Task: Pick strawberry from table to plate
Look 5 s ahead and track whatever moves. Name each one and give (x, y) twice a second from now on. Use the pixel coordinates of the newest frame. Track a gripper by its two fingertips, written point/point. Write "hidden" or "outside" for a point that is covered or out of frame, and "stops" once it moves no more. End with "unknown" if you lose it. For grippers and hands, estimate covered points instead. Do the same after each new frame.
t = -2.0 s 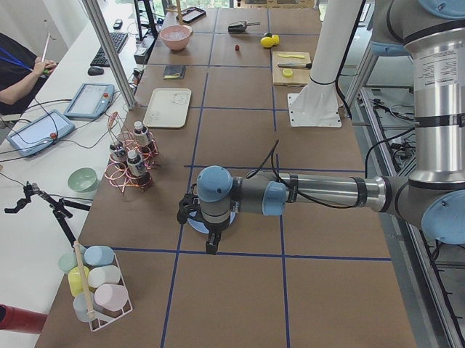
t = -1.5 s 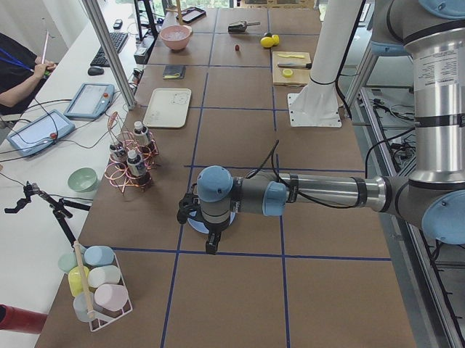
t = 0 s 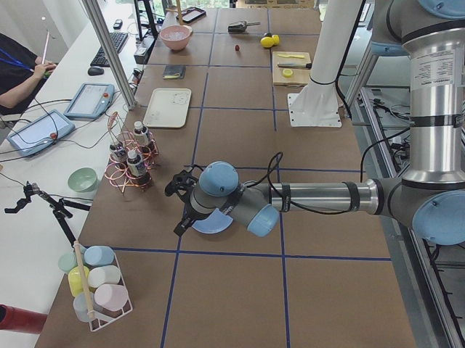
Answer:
blue plate: (211, 212) (211, 212) (211, 212) (211, 212) (211, 212) (211, 212) (213, 195) (217, 157) (221, 120) (227, 111) (233, 108)
robot's left gripper: (179, 229)/(197, 210) (188, 239)/(205, 221) (200, 241)/(208, 224) (208, 237)/(211, 227) (210, 240)/(213, 230) (211, 237)/(213, 228) (210, 227)/(210, 225) (209, 185)/(209, 184) (218, 134)/(218, 133) (231, 121)/(231, 120) (235, 120)/(235, 119)

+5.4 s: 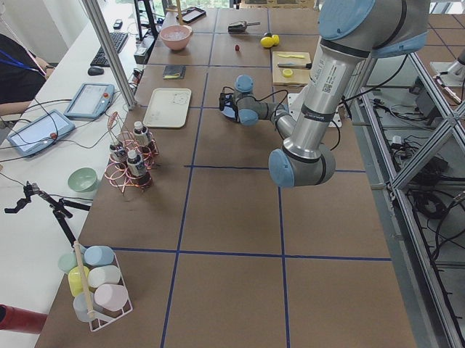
robot's left gripper: (237, 120)/(237, 119) (237, 121)/(237, 116) (224, 128)/(228, 114) (187, 149)/(200, 137) (167, 206)/(184, 188) (187, 231)/(200, 208) stops
robot's right gripper: (240, 15)/(238, 10) (239, 14)/(237, 10) (235, 9)/(231, 5) (234, 12)/(230, 7) (233, 25)/(230, 20) (235, 41)/(233, 35) (240, 48)/(238, 42) (241, 51)/(239, 44) (240, 53)/(238, 47) (240, 54)/(238, 48) (239, 54)/(238, 51)

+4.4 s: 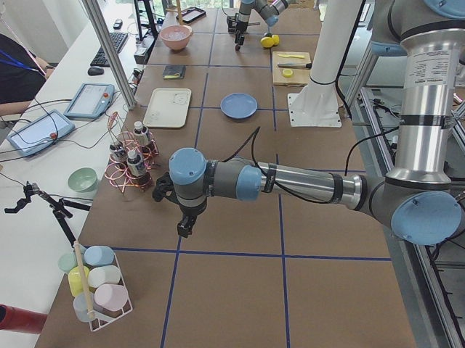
small red strawberry: (237, 48) (235, 48) (234, 49) (232, 58) (230, 73) (232, 95) (235, 99) (237, 103) (240, 106) stops
robot's left gripper: (189, 232)/(202, 208) (189, 232)/(202, 209) (190, 233)/(203, 209) (203, 245)/(213, 220) (204, 244)/(215, 220) (203, 245)/(214, 220) (203, 245)/(214, 220) (203, 245)/(214, 220) (203, 245)/(214, 220) (204, 246)/(215, 221) (207, 250)/(217, 225)
robot's right gripper: (240, 54)/(238, 48) (239, 54)/(238, 50) (237, 54)/(236, 52) (229, 61)/(229, 59) (229, 78)/(230, 75) (231, 100)/(232, 97) (236, 110)/(237, 106) (239, 111)/(239, 108) (236, 110)/(237, 102) (222, 86)/(222, 77) (210, 50)/(208, 42)

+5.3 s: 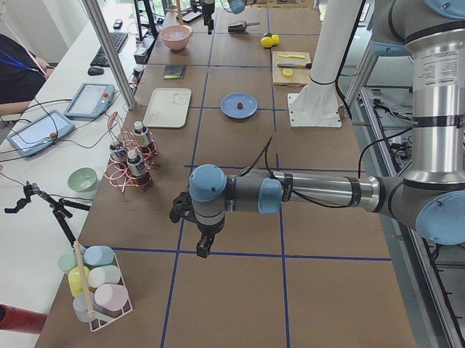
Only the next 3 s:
robot's left gripper: (207, 253)/(217, 228) (215, 260)/(225, 234) (216, 259)/(226, 233) (216, 257)/(226, 232) stops
robot's right gripper: (214, 34)/(211, 26) (230, 20)/(228, 13) (237, 15)/(237, 9) stops

